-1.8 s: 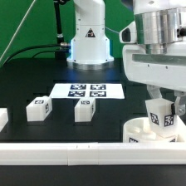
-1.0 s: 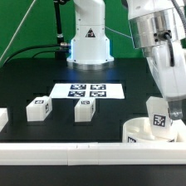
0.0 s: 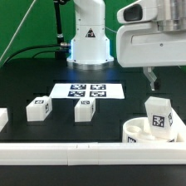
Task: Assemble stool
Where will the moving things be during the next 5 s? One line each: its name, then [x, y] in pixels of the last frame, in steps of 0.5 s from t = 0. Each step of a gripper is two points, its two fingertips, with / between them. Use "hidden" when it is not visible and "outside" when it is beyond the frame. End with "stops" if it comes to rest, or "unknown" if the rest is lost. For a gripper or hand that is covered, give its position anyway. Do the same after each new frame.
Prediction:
white stool leg: [160, 119] [160, 119] [160, 119] [160, 119] [161, 119] [164, 119] [164, 119] [164, 119] [165, 120] [168, 121] [170, 122]
gripper: [161, 90]/outside [159, 95]/outside [162, 102]/[181, 93] [161, 113]/[172, 103] [161, 118]/[170, 112] [159, 118]/[174, 115] [155, 116]/[175, 116] [155, 115]/[174, 116] [159, 113]/[168, 117] [163, 112]/[165, 118] [175, 115]/[167, 120]

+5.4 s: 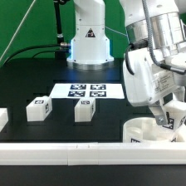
white stool leg: [171, 122] [171, 122] [171, 122] [171, 122] [172, 122] [171, 121] [168, 119] stops
gripper: [178, 112]/[166, 122] [176, 97]/outside [168, 97]/outside [165, 101]/outside [163, 102]/outside [164, 110]/outside [160, 109]/[181, 101] outside outside/[183, 92] [184, 103]/[178, 94] [166, 112]/[162, 102]

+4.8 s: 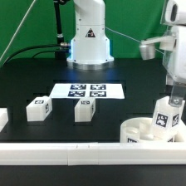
white stool leg: [167, 119] [167, 119] [169, 120] [169, 120] [168, 119] [165, 118] [162, 119] [159, 122] stops
round white stool seat: [148, 135] [148, 134] [149, 133] [150, 132] [149, 131] [149, 132] [147, 133] [144, 134] stops
gripper: [172, 106]/[167, 96] [166, 114]/[163, 104] [163, 111]/[166, 106] [159, 109]/[172, 107] [159, 107]/[178, 107] [160, 106]/[180, 109] [160, 106]/[179, 110] [157, 99]/outside [155, 96]/outside [147, 111]/[170, 102] [150, 117]/[167, 109]

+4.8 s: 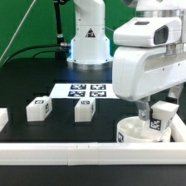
white stool leg: [159, 122] [162, 123] [161, 125] [145, 124] [138, 122] [131, 119] [130, 118] [129, 117] stops
round white stool seat: [144, 134] [146, 134] [150, 133] stops
gripper: [149, 118]/[169, 108] [152, 115]/[167, 111] [149, 116]/[169, 115] [139, 114]/[158, 117] [136, 111]/[151, 116] [134, 107]/[138, 114] [135, 106]/[135, 112] [136, 104]/[135, 115] [142, 93]/[143, 103] [141, 93]/[143, 103] [118, 86]/[131, 90]

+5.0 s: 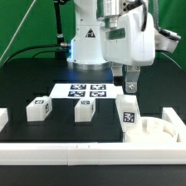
gripper: [118, 86]/[131, 90] [100, 87]/[125, 90] [68, 88]/[99, 89] [65, 89]/[94, 90] [63, 90]/[91, 90] [63, 97]/[90, 99] [64, 101]/[91, 103] [67, 106]/[92, 110] [67, 107]/[92, 111] [68, 106]/[93, 111] [68, 105]/[92, 110]

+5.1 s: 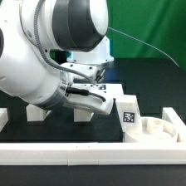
white stool leg: [85, 109] [82, 108] [82, 95] [84, 76] [103, 71] [134, 59] [158, 62] [178, 66] [172, 76] [169, 79] [170, 83]
gripper: [69, 105]/[92, 110] [74, 106]/[86, 108] [73, 103]/[86, 105] [75, 76]/[89, 77] [111, 52]/[126, 53] [122, 55]/[137, 55] [160, 53]/[178, 51] [175, 58]/outside [160, 71]/[179, 69] [161, 71]/[180, 69] [165, 78]/[184, 76]

